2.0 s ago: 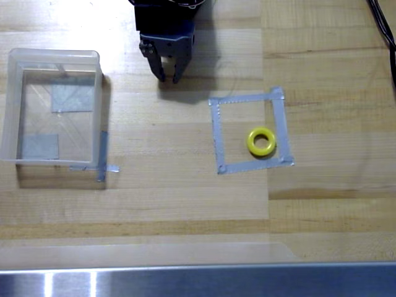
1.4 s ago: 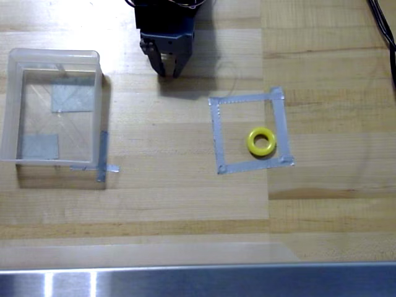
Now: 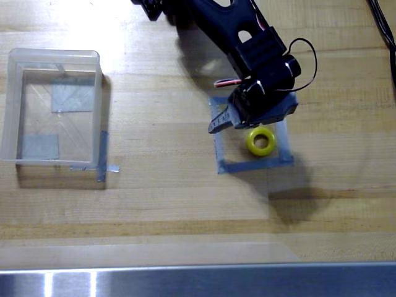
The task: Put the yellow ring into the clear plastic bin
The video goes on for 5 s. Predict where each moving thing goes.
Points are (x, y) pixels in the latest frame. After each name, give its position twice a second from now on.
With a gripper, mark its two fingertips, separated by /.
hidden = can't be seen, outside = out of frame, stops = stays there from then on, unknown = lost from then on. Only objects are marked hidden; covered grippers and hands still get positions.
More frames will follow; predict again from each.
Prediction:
gripper: (262, 122)/(222, 130) (252, 139)/(210, 144) (246, 150)/(203, 153) (254, 134)/(215, 140) (252, 131)/(213, 137) (250, 131)/(211, 137) (253, 144)/(213, 148) (252, 145)/(212, 149) (251, 145)/(212, 149) (250, 144)/(238, 146) (249, 144)/(245, 145)

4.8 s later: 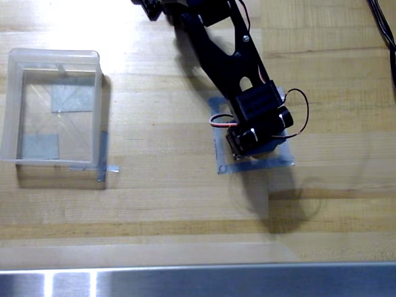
yellow ring: (258, 140) hidden (178, 131) (77, 98) (61, 74) (72, 88) (75, 100) (68, 109) (65, 114) stops
gripper: (249, 144)/(246, 145) (241, 138)/(238, 138) (174, 130)/(170, 129) (73, 98)/(69, 96) (58, 73)/(55, 71) (70, 88)/(67, 86) (67, 101)/(64, 99) (70, 105)/(67, 103) (59, 113)/(44, 102) (64, 116)/(43, 105) (168, 104)/(166, 104)

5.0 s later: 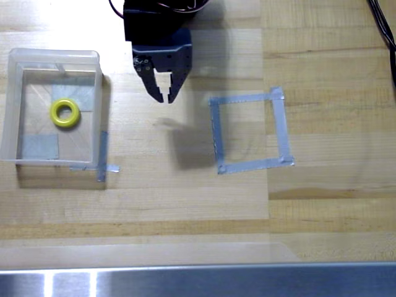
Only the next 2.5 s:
gripper: (168, 104)/(166, 104) (179, 90)/(179, 90) (178, 87)/(178, 87) (178, 84)/(178, 84) (178, 82)/(178, 82) (178, 80)/(178, 80)

